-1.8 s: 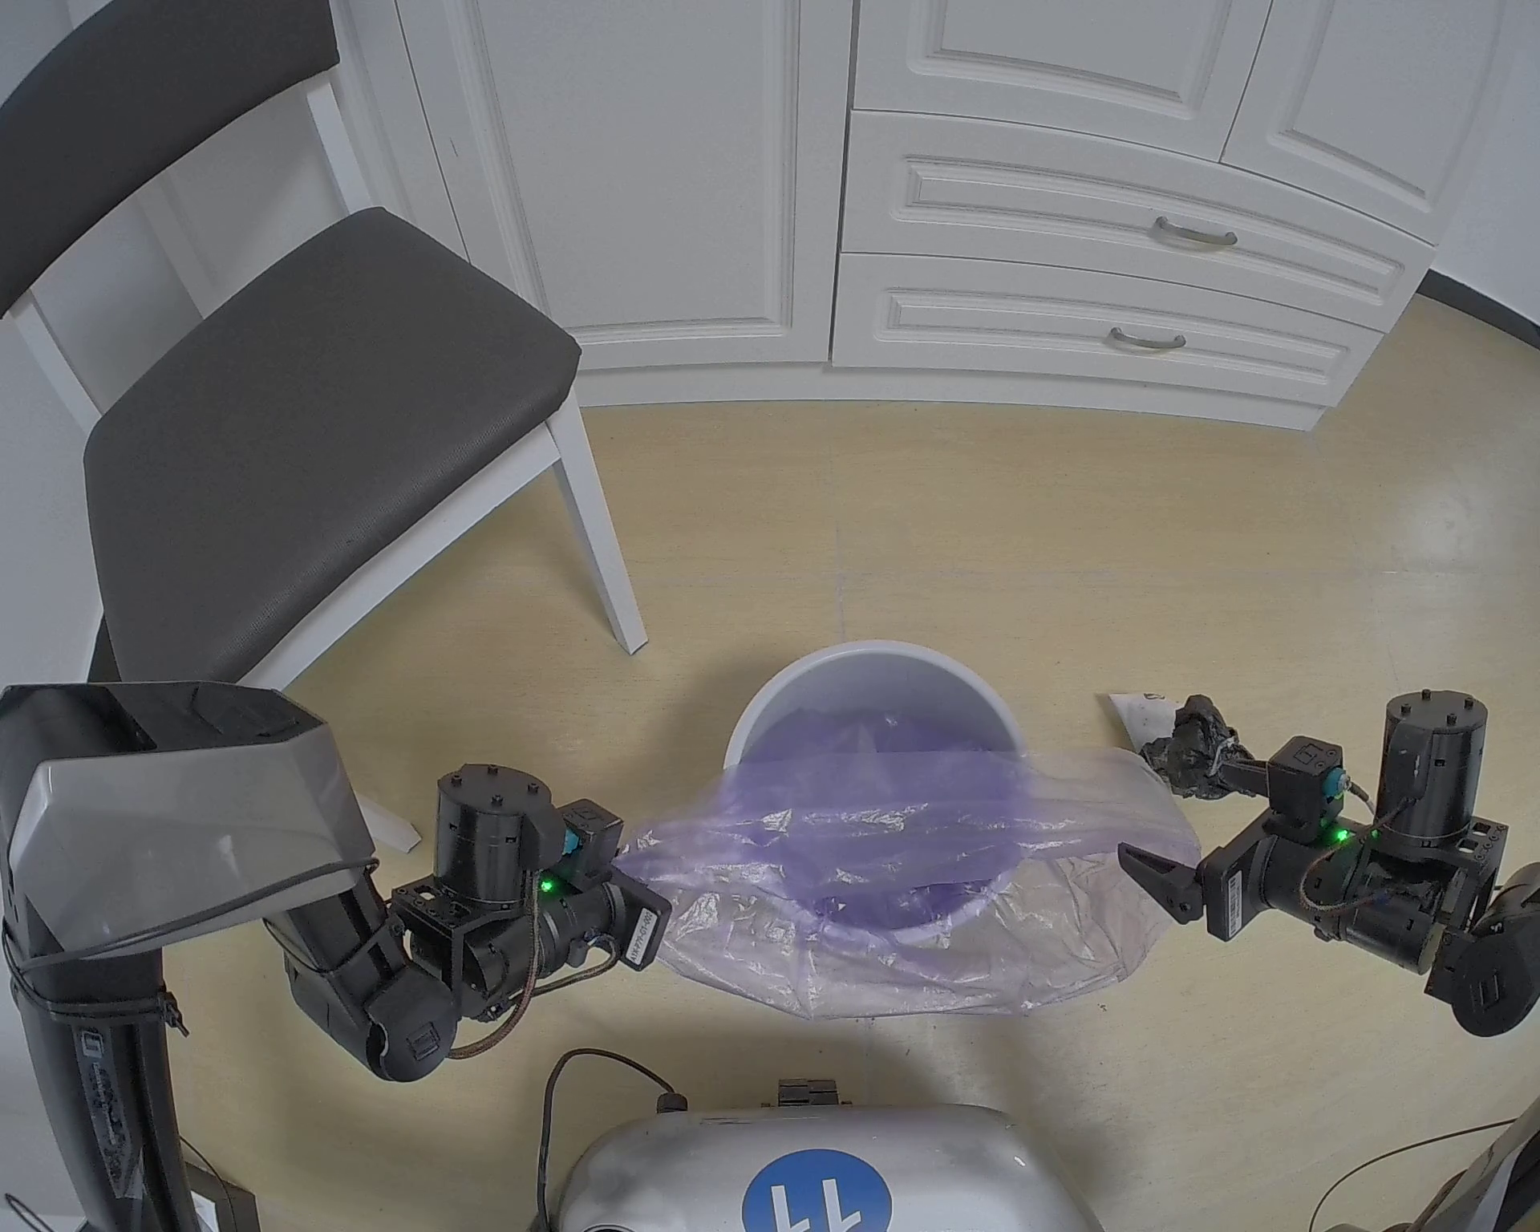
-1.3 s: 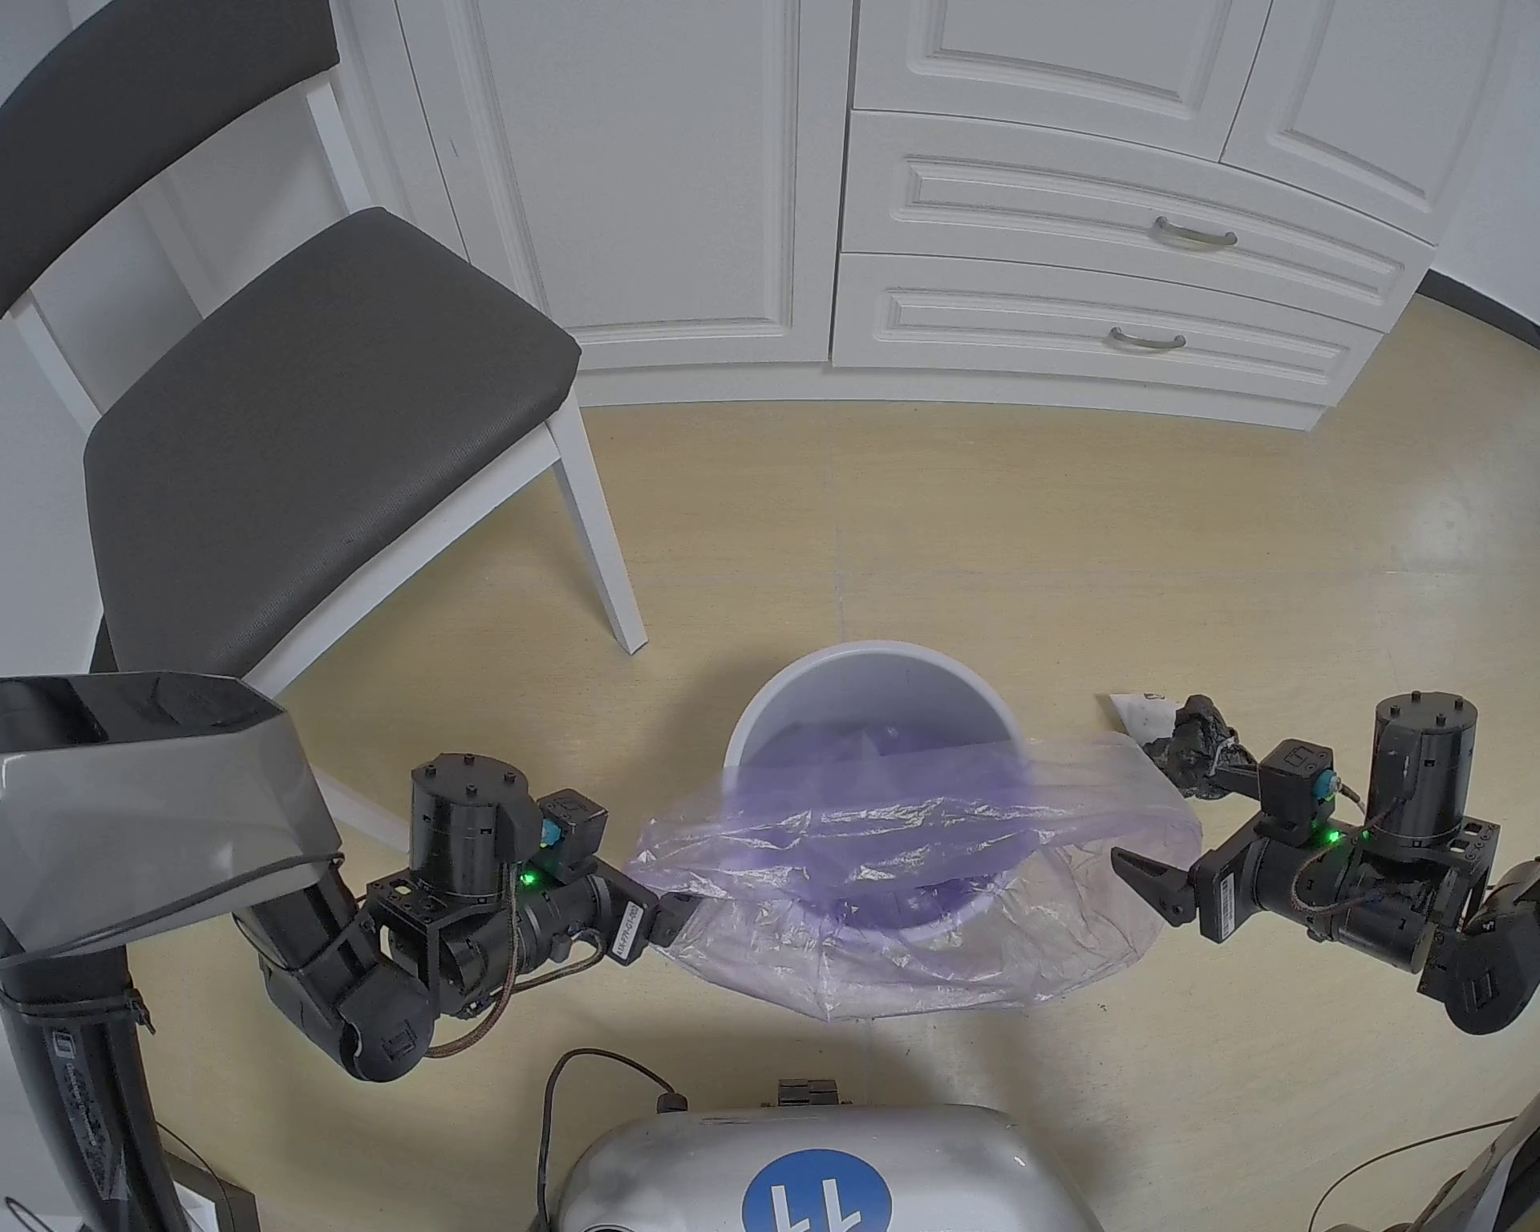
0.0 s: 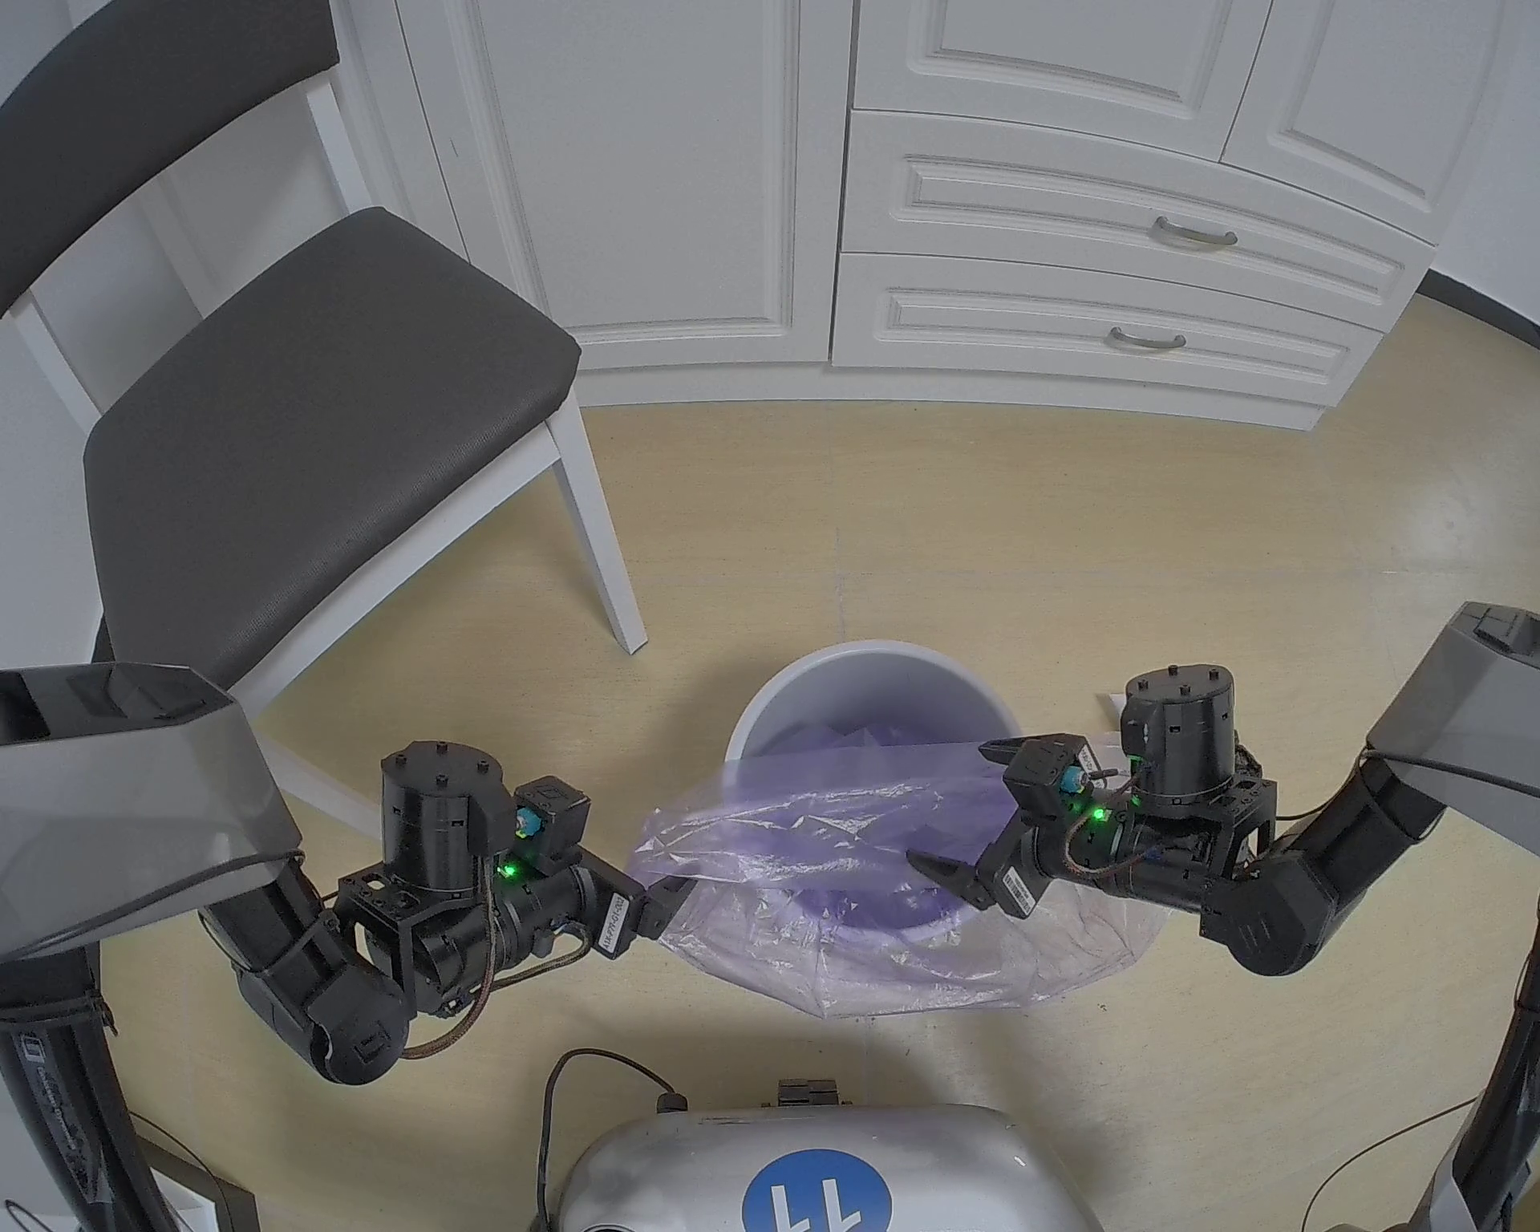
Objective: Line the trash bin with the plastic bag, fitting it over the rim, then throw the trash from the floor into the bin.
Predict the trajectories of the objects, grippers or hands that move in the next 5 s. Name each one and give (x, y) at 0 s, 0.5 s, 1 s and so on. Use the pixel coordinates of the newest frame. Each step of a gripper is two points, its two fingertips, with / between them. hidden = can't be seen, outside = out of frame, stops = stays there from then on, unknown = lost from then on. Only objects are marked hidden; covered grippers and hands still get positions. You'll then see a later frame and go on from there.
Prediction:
purple plastic bag: (900, 869) (900, 849) (900, 795) (900, 781) (905, 783) (917, 784) stops
robot's left gripper: (581, 807)/(692, 875) (584, 795)/(697, 862) (589, 743)/(707, 803) (585, 716)/(707, 775) (579, 705)/(703, 764) (571, 694)/(699, 757) (575, 673)/(708, 744) (563, 707)/(694, 780) (539, 710)/(677, 753) (556, 707)/(697, 768) (612, 539)/(768, 539)
robot's right gripper: (915, 855)/(983, 756) (954, 738)/(959, 735) (933, 588)/(939, 588) (930, 575)/(935, 576) (892, 604)/(987, 618) (934, 581)/(1034, 593) (1018, 669)/(1125, 652) (1089, 672)/(1202, 654) (1116, 681)/(1230, 662) (1089, 695)/(1211, 688) (1059, 662)/(1182, 662)

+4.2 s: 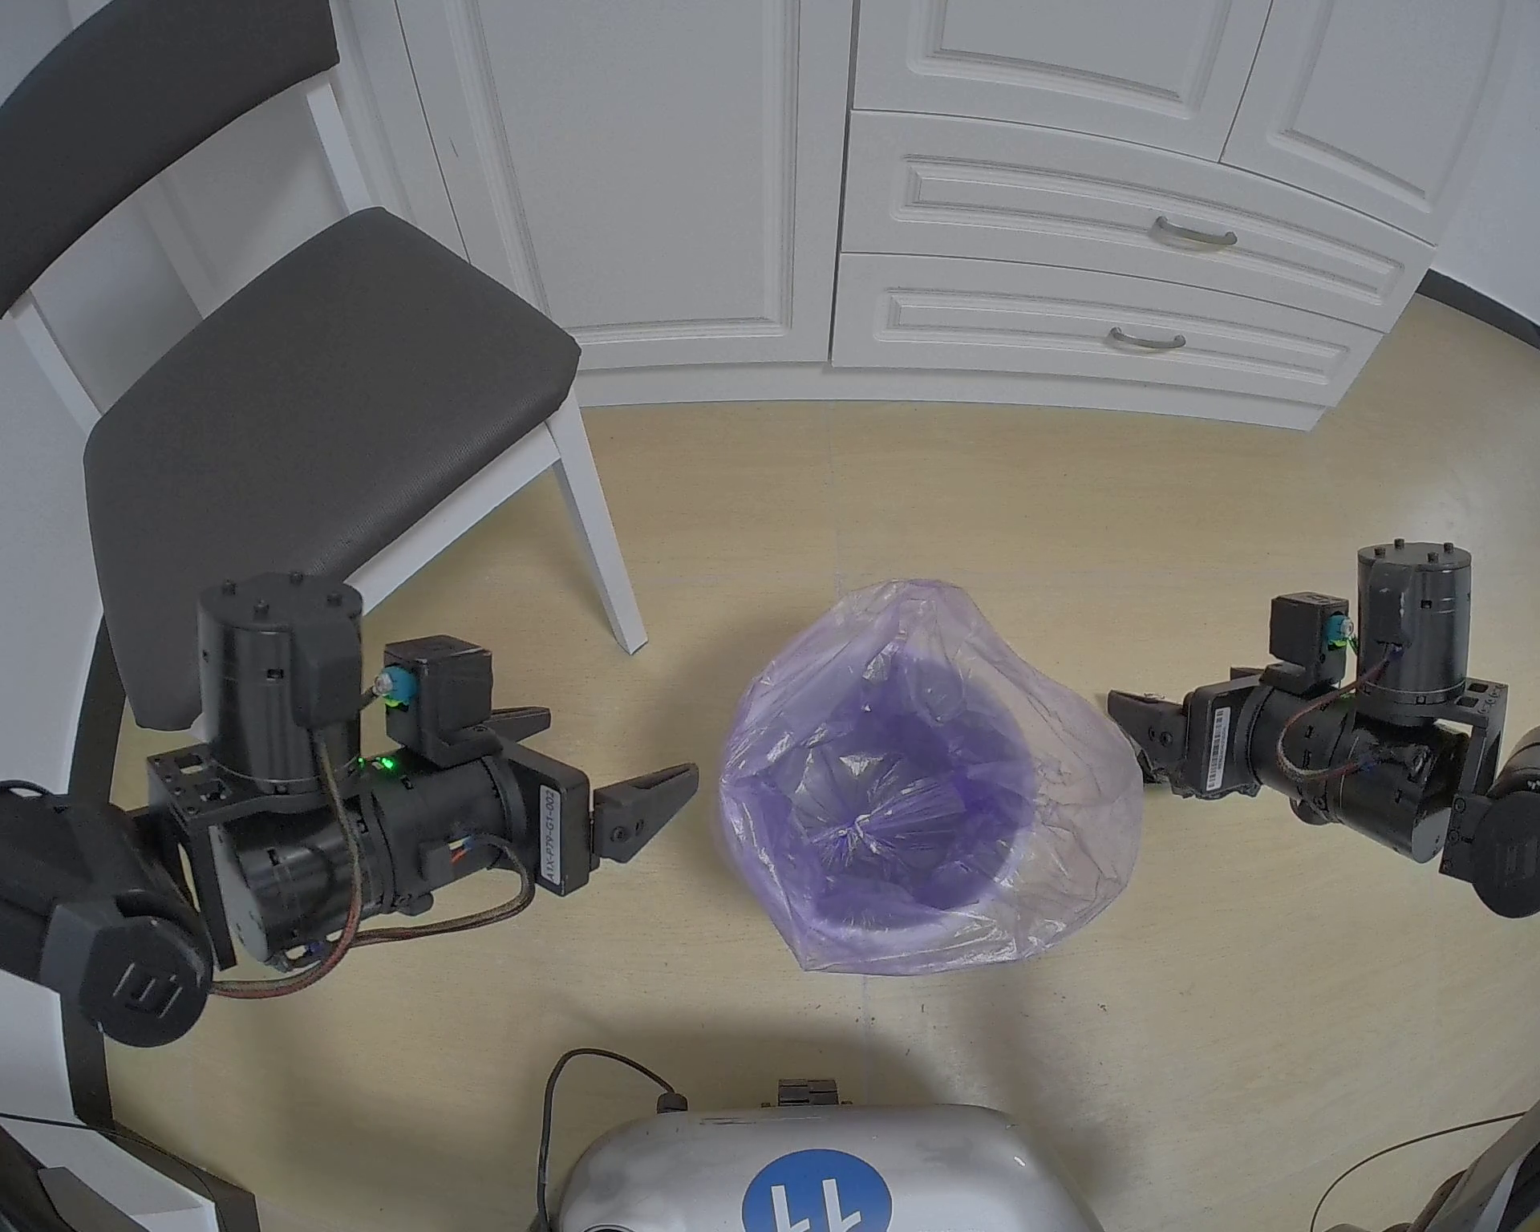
robot's left gripper: (550, 728)/(691, 782) (567, 674)/(710, 709) (658, 558)/(810, 552) (694, 689)/(825, 698) (693, 722)/(816, 732) (707, 745)/(830, 763) (658, 725)/(776, 735) (608, 701)/(723, 704) (649, 712)/(771, 722) (665, 696)/(784, 696) (653, 655)/(762, 630)
robot's right gripper: (1116, 705)/(1232, 681) (1058, 674)/(1182, 670) (1055, 640)/(1175, 647) (1055, 696)/(1166, 696) (1045, 732)/(1154, 730) (1033, 755)/(1142, 749) (1043, 750)/(1152, 746) (1046, 736)/(1154, 735) (1046, 734)/(1154, 734) (1042, 700)/(1149, 707) (1042, 661)/(1139, 690)

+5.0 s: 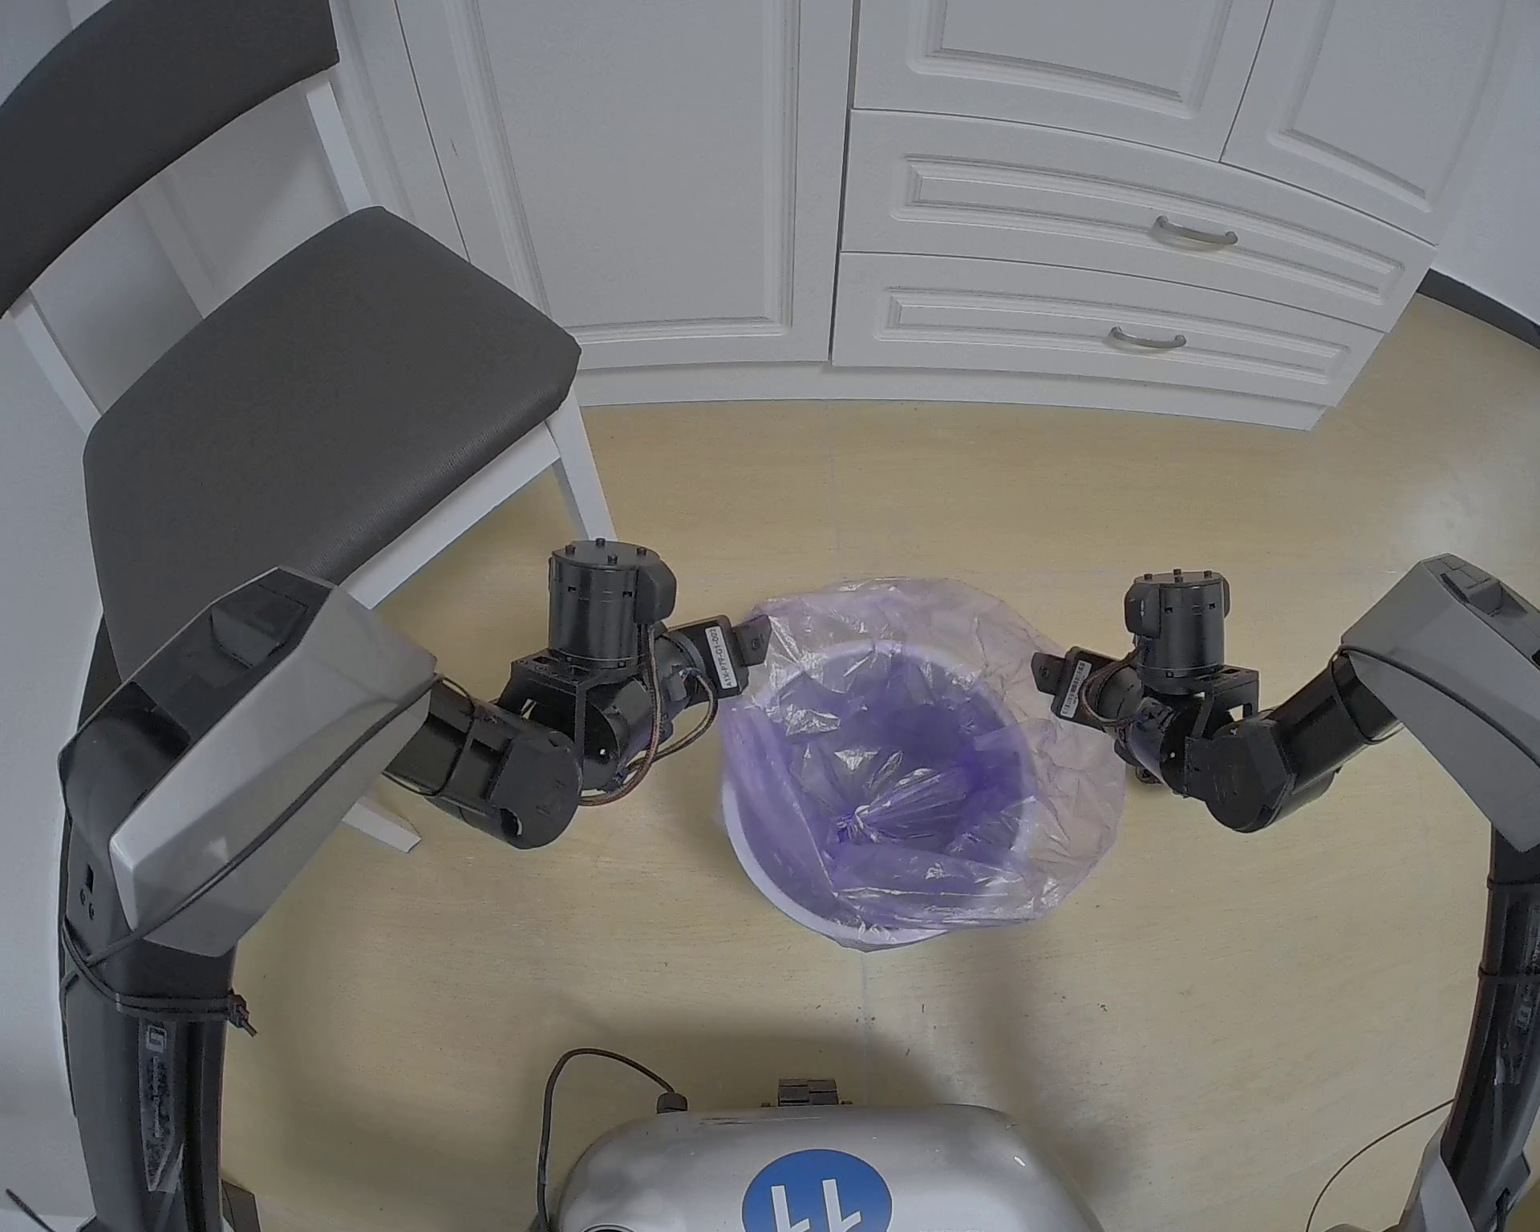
purple plastic bag: (917, 758) (907, 787) (902, 792) (897, 797) (891, 802) (882, 803) (877, 797) (873, 777) stops
white round trash bin: (876, 792) (876, 792) (876, 792) (876, 792) (877, 791) (880, 790) (881, 784) (878, 768) stops
robot's left gripper: (653, 655)/(762, 630) (621, 711)/(726, 689) (597, 709)/(709, 692) (644, 702)/(767, 690) (643, 711)/(771, 709) (620, 680)/(752, 676) (614, 665)/(748, 659) (615, 666)/(749, 660) (614, 667)/(748, 661) (609, 689)/(744, 694) (603, 735)/(736, 767)
robot's right gripper: (1042, 661)/(1139, 690) (1043, 687)/(1137, 715) (1066, 711)/(1168, 725) (1077, 832)/(1181, 801) (1006, 927)/(1110, 879) (970, 951)/(1074, 902) (928, 942)/(1036, 901) (908, 916)/(1017, 890) (906, 912)/(1014, 889) (942, 935)/(1053, 892) (1033, 888)/(1149, 830)

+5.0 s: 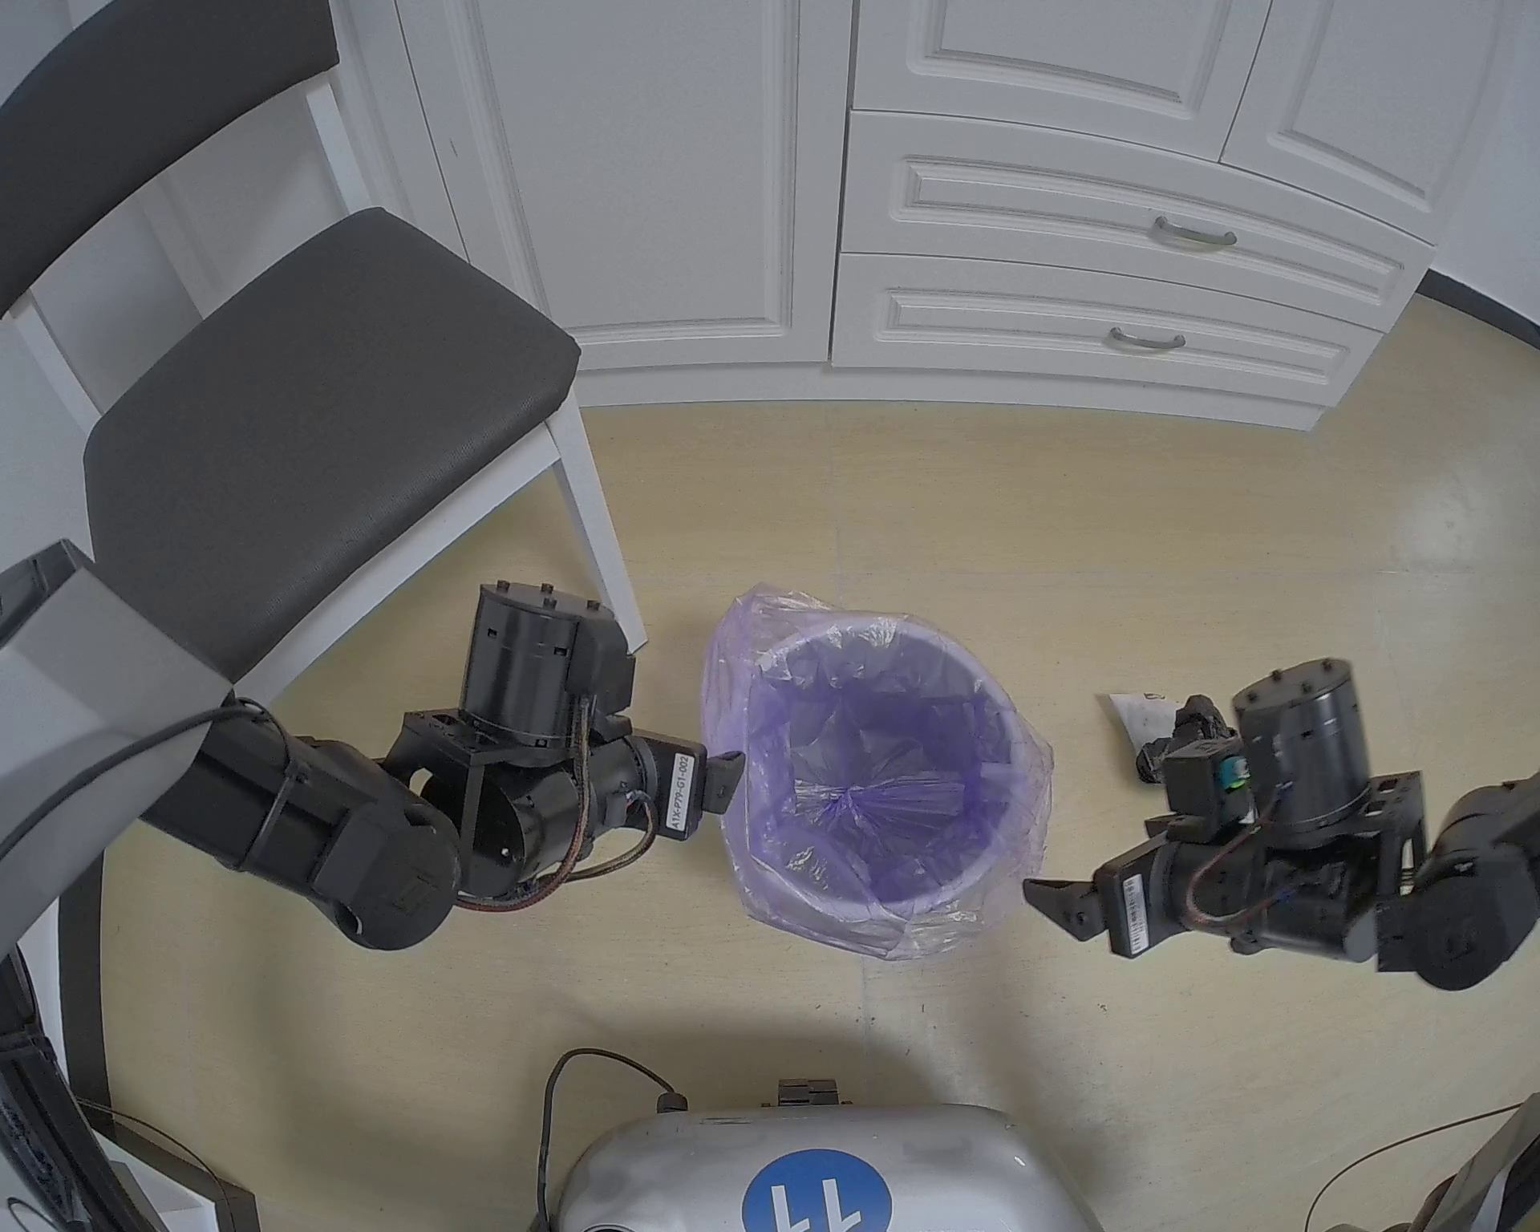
robot's left gripper: (603, 735)/(736, 767) (622, 755)/(753, 793) (629, 758)/(756, 779) (536, 759)/(654, 782) (557, 804)/(667, 827) (578, 841)/(680, 853) (542, 819)/(645, 834) (520, 794)/(624, 808) (522, 747)/(629, 760) (554, 742)/(666, 756) (572, 733)/(685, 744)
robot's right gripper: (1033, 888)/(1149, 830) (1147, 738)/(1261, 696) (1116, 662)/(1236, 651) (1101, 693)/(1221, 677) (1077, 727)/(1198, 707) (1055, 746)/(1175, 726) (1094, 786)/(1202, 758) (1022, 856)/(1117, 840) (979, 785)/(1064, 804) (966, 726)/(1038, 768) (967, 772)/(1041, 808)

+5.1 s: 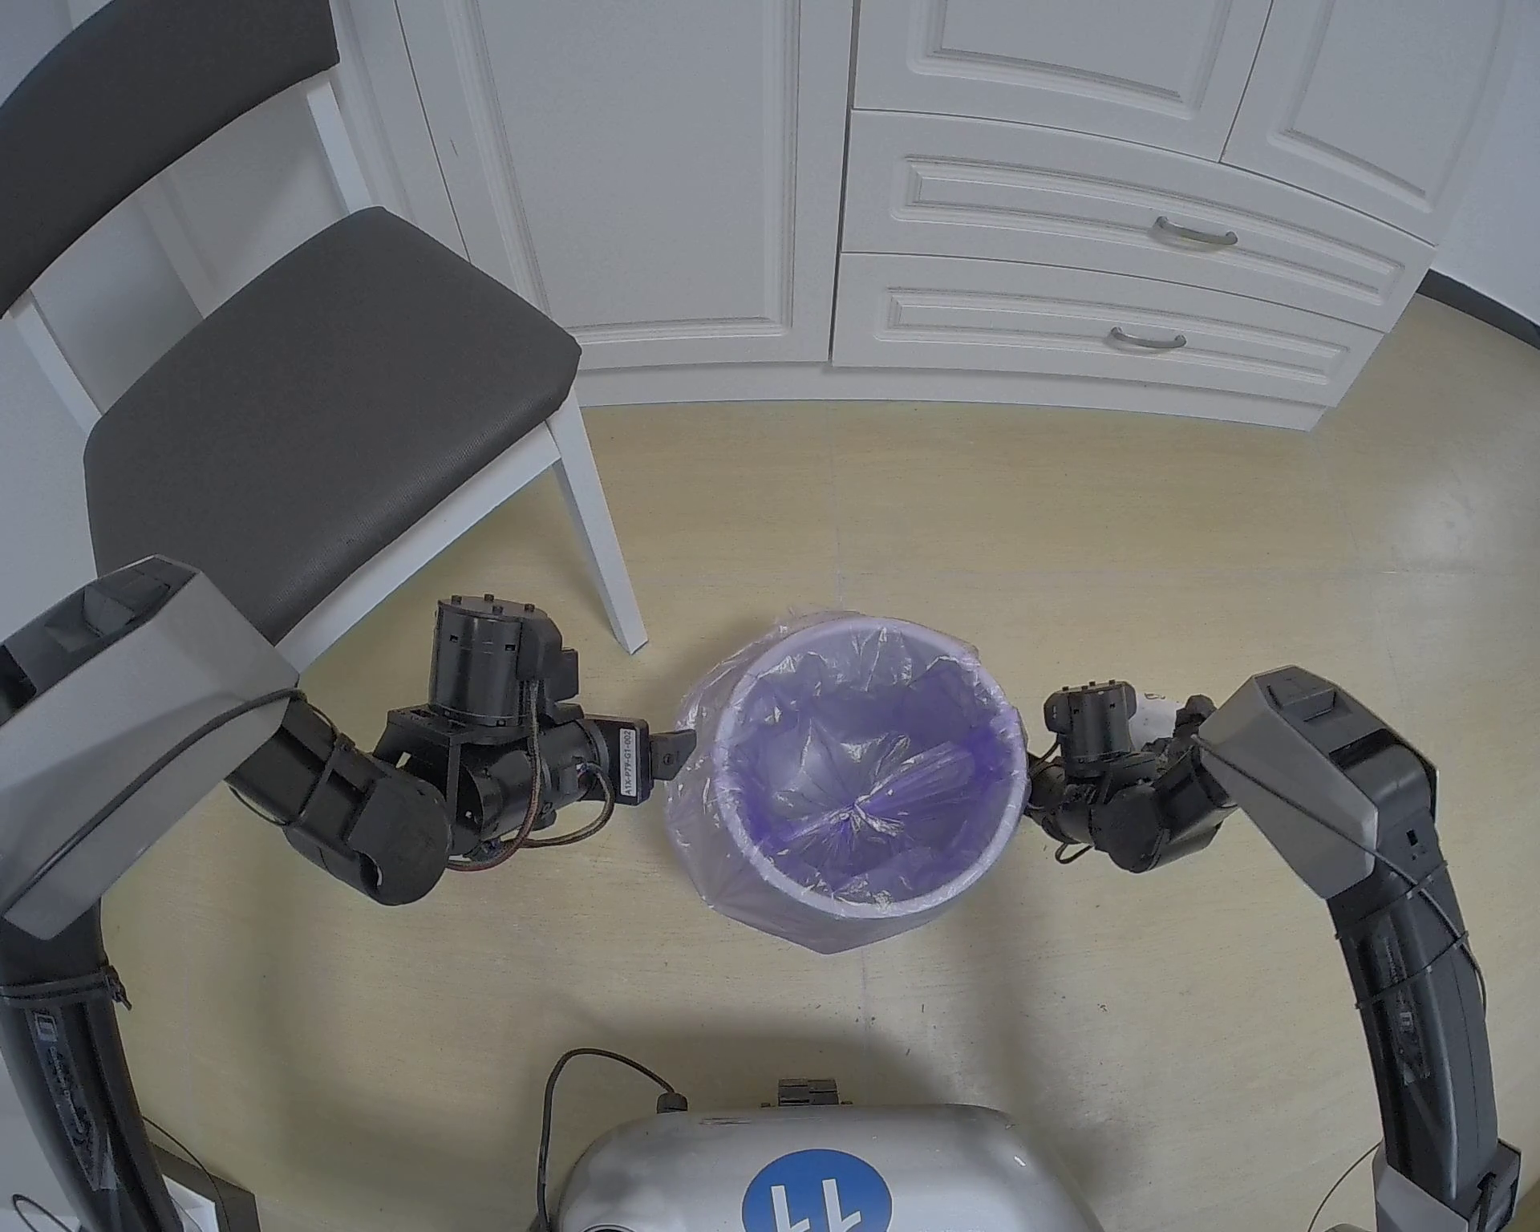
purple plastic bag: (852, 780) (852, 780) (852, 780) (823, 789) (823, 789) (823, 789) (825, 790) (838, 792) (866, 794) (896, 804) (908, 806)
white round trash bin: (869, 770) (869, 770) (869, 770) (840, 780) (840, 780) (840, 780) (840, 780) (845, 781) (869, 786) (898, 796) (913, 797)
robot's left gripper: (575, 732)/(688, 743) (579, 722)/(694, 735) (578, 719)/(694, 732) (585, 726)/(702, 740) (569, 732)/(682, 742) (538, 752)/(630, 742) (558, 810)/(643, 800) (606, 802)/(690, 789) (635, 798)/(721, 786) (675, 809)/(767, 802) (618, 820)/(715, 815)
robot's right gripper: (976, 768)/(1051, 804) (1070, 700)/(1149, 731) (985, 712)/(1051, 771) (947, 775)/(1021, 817) (982, 727)/(1054, 777) (1060, 718)/(1137, 773) (1095, 738)/(1171, 796) (1085, 748)/(1159, 805) (1050, 757)/(1127, 810) (1042, 747)/(1120, 797) (1084, 743)/(1168, 779)

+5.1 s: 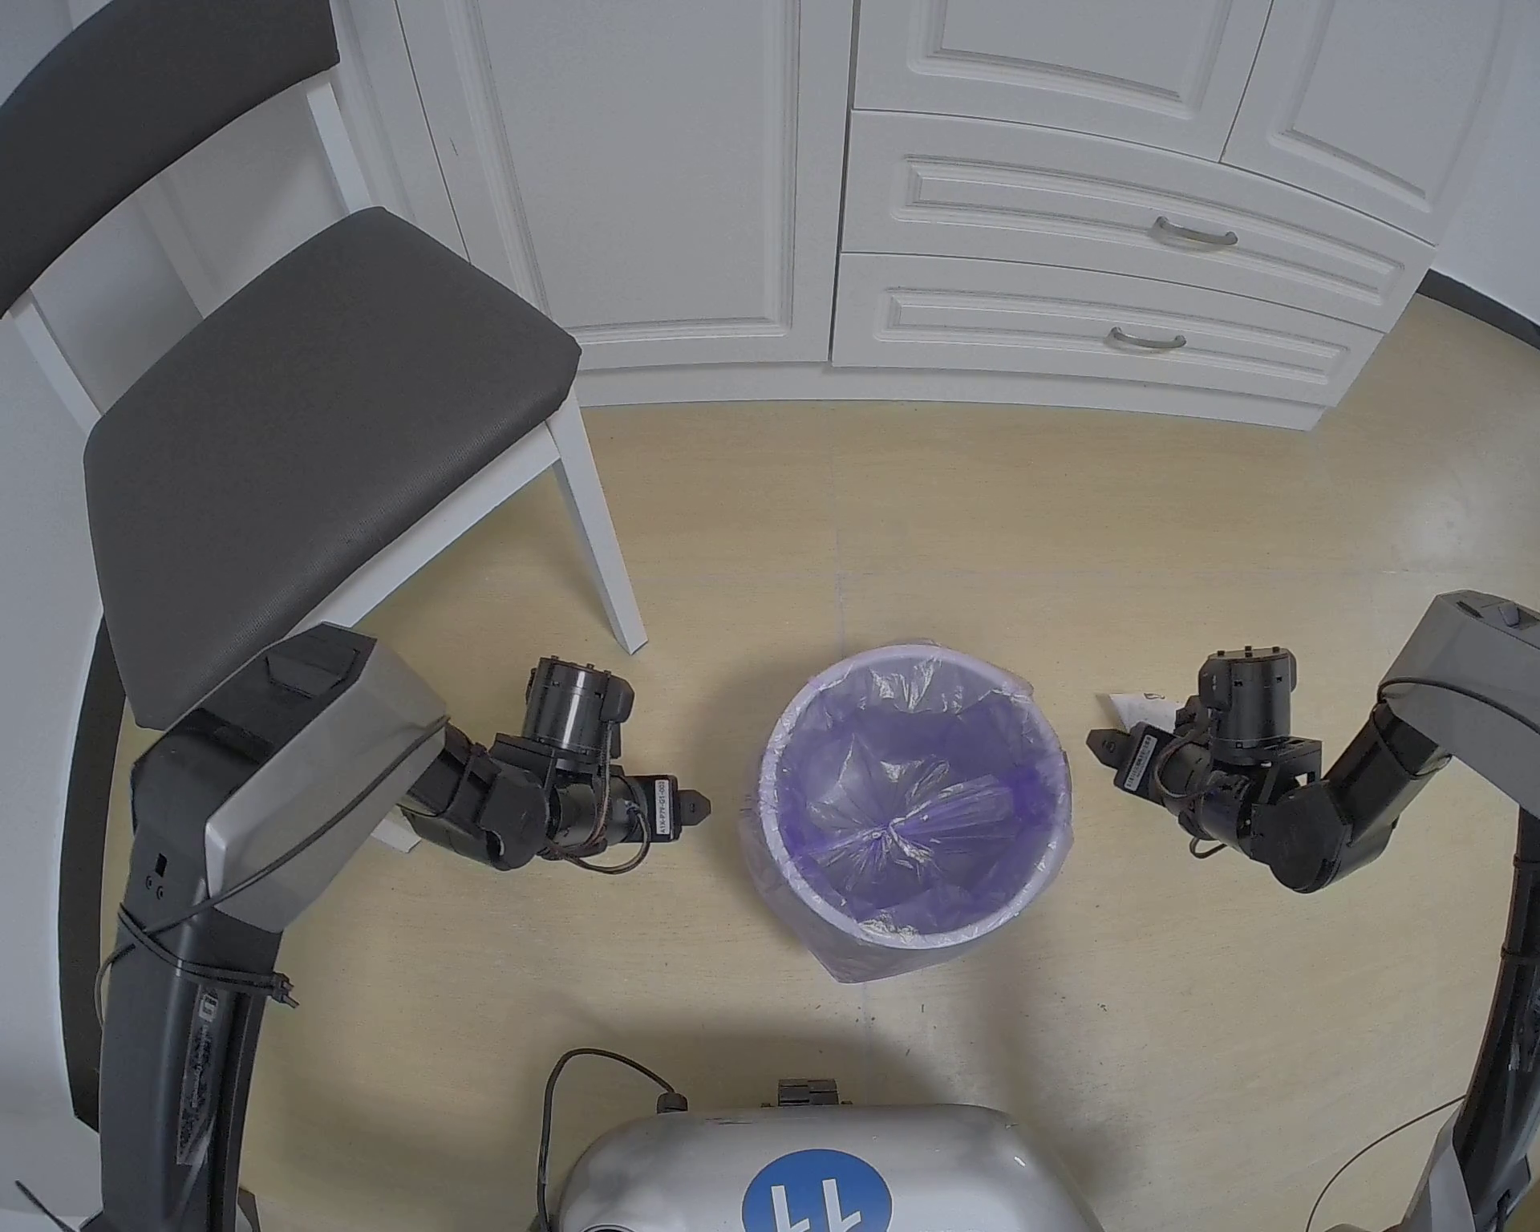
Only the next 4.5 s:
robot's left gripper: (607, 816)/(705, 814) (559, 798)/(663, 803) (516, 785)/(626, 793) (478, 759)/(593, 773) (440, 704)/(573, 728) (408, 712)/(548, 745) (406, 736)/(546, 777) (383, 708)/(533, 740) (322, 637)/(485, 674) (270, 610)/(432, 651)
robot's right gripper: (1095, 741)/(1181, 775) (1129, 742)/(1223, 758) (1155, 710)/(1254, 708) (1204, 758)/(1309, 739) (1259, 648)/(1361, 654) (1292, 677)/(1390, 670) (1293, 662)/(1392, 659) (1238, 680)/(1334, 680) (1309, 615)/(1397, 623) (1315, 592)/(1395, 592)

